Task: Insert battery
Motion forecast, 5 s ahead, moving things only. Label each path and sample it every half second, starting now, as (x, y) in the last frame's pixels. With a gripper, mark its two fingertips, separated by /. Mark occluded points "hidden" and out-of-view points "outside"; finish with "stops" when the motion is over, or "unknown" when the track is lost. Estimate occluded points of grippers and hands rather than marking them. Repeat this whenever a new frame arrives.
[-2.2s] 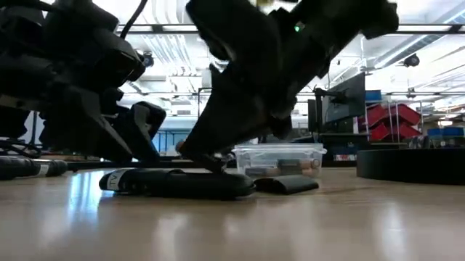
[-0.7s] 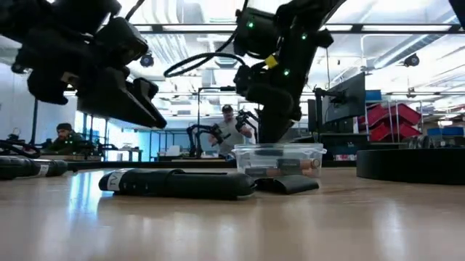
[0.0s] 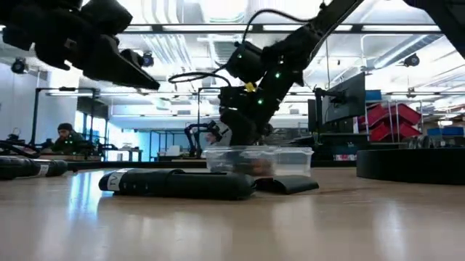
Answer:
silver and black battery: (289, 172) (289, 172) (289, 172) (291, 172) (292, 172) (293, 172) (291, 172) (289, 172) (287, 171) (284, 171) (283, 163)
left gripper: (154, 88)/(158, 87) (174, 80)/(178, 78) (173, 83)/(177, 82) (172, 82)/(176, 80) (171, 80)/(174, 78) (170, 78)/(174, 76) (170, 76)/(174, 74) stops
right gripper: (235, 158)/(232, 156) (228, 146)/(225, 144) (269, 135)/(266, 133) (277, 138)/(274, 137) (276, 145)/(273, 143) (277, 151)/(272, 150) (278, 158)/(270, 157) (279, 164)/(269, 163) (278, 167)/(271, 165) (278, 170)/(274, 168) (278, 163)/(275, 161)

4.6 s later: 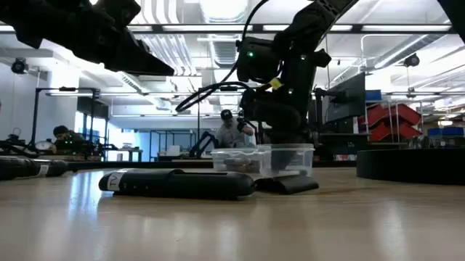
black TV remote: (177, 184) (177, 184) (177, 184) (177, 184) (177, 184) (181, 183) (187, 182) (192, 181) stops
silver and black battery: (284, 170) (282, 162) (280, 153) (247, 154) (214, 154) (205, 158) (212, 165) (219, 172) (221, 176) stops
left gripper: (170, 74)/(174, 73) (167, 74)/(171, 73) (164, 75)/(168, 73) (159, 70)/(164, 67) (155, 64)/(159, 62) (152, 78)/(159, 75) (152, 103)/(161, 102) (151, 128)/(163, 128) (148, 154)/(162, 154) stops
right gripper: (278, 170)/(274, 168) (279, 162)/(275, 159) (280, 153)/(276, 151) (240, 151)/(236, 147) (200, 149)/(197, 144) (192, 153)/(188, 148) (204, 160)/(200, 156) (216, 168)/(212, 165) (220, 133)/(217, 129) (259, 121)/(255, 119) (270, 140)/(266, 138)

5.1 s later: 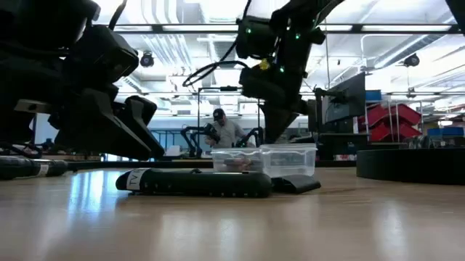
silver and black battery: (294, 173) (294, 173) (294, 173) (294, 173) (294, 173) (294, 173) (295, 172) (288, 160) (262, 112) (221, 95) (214, 149)
left gripper: (148, 157)/(163, 156) (150, 152)/(164, 152) (152, 151)/(166, 150) (152, 151)/(166, 150) (152, 151)/(166, 150) (152, 151)/(166, 150) (152, 151)/(166, 150) (154, 149)/(166, 149) (152, 143)/(162, 142) (120, 110)/(143, 100) (106, 100)/(124, 80)
right gripper: (270, 144)/(267, 143) (284, 147)/(279, 146) (287, 147)/(272, 146) (293, 153)/(273, 152) (293, 165)/(276, 161) (295, 167)/(279, 167) (298, 169)/(288, 169) (290, 159)/(283, 158) (263, 113)/(258, 109) (221, 97)/(215, 92) (210, 152)/(206, 147)

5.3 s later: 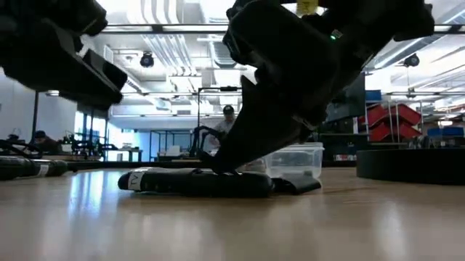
silver and black battery: (219, 167) (221, 171) (222, 175) stops
left gripper: (106, 107)/(121, 99) (159, 139)/(170, 133) (213, 171)/(220, 168) (215, 170)/(221, 167) (184, 95)/(190, 92) (187, 99)/(192, 96) (191, 103)/(195, 101) (195, 102)/(199, 100) (184, 97)/(191, 95) (143, 97)/(169, 102) (126, 150)/(164, 146)
right gripper: (217, 171)/(212, 165) (222, 172)/(217, 167) (226, 173)/(222, 169) (245, 146)/(240, 143) (238, 110)/(233, 107) (239, 116)/(235, 113) (241, 123)/(237, 120) (252, 136)/(248, 133) (300, 123)/(283, 125) (344, 105)/(314, 117) (336, 103)/(309, 117)

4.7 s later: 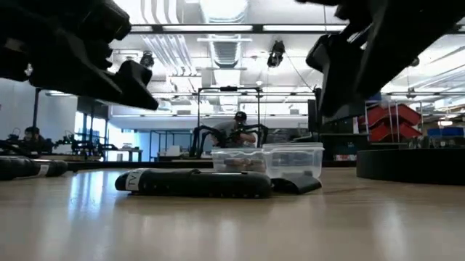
black TV remote: (193, 183) (193, 183) (192, 183) (159, 175) (160, 155) (169, 156) (176, 168) (177, 171) stops
left gripper: (118, 98)/(155, 107) (131, 185)/(169, 172) (142, 190)/(164, 178) (125, 183)/(138, 175) (133, 160)/(143, 155) (142, 159)/(150, 155) (151, 174)/(158, 169) (153, 177)/(159, 172) (147, 162)/(156, 164) (156, 167)/(162, 165) (164, 177)/(169, 173)
right gripper: (361, 97)/(325, 115) (319, 107)/(299, 118) (286, 110)/(279, 109) (271, 117)/(261, 118) (245, 113)/(239, 112) (260, 115)/(256, 113) (290, 143)/(286, 141) (287, 144)/(283, 141) (299, 131)/(287, 134) (301, 130)/(276, 135) (300, 161)/(267, 158)

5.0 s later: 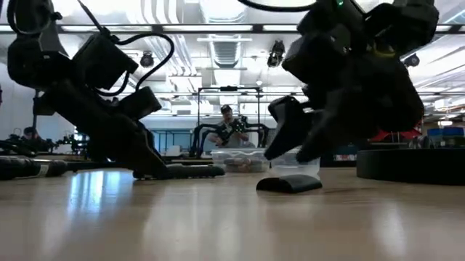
black TV remote: (179, 172) (165, 173) stops
black battery cover: (289, 184) (289, 184) (289, 184) (289, 184) (290, 184) (309, 185) (314, 186) (314, 186) (305, 183) (261, 170) (217, 157)
left gripper: (164, 177)/(169, 173) (148, 179)/(158, 170) (145, 178)/(156, 170) (173, 133)/(179, 132) (189, 81)/(191, 69) (194, 65)/(195, 50) (188, 73)/(189, 59) (174, 97)/(176, 87) (159, 141)/(164, 136) (145, 147)/(150, 144) (130, 154)/(136, 151)
right gripper: (300, 161)/(267, 158) (303, 189)/(260, 178) (304, 189)/(262, 181) (309, 190)/(262, 181) (306, 188)/(264, 181) (326, 188)/(288, 181) (328, 188)/(288, 181) (323, 190)/(287, 181) (309, 188)/(281, 178) (265, 174)/(246, 166) (220, 160)/(211, 154)

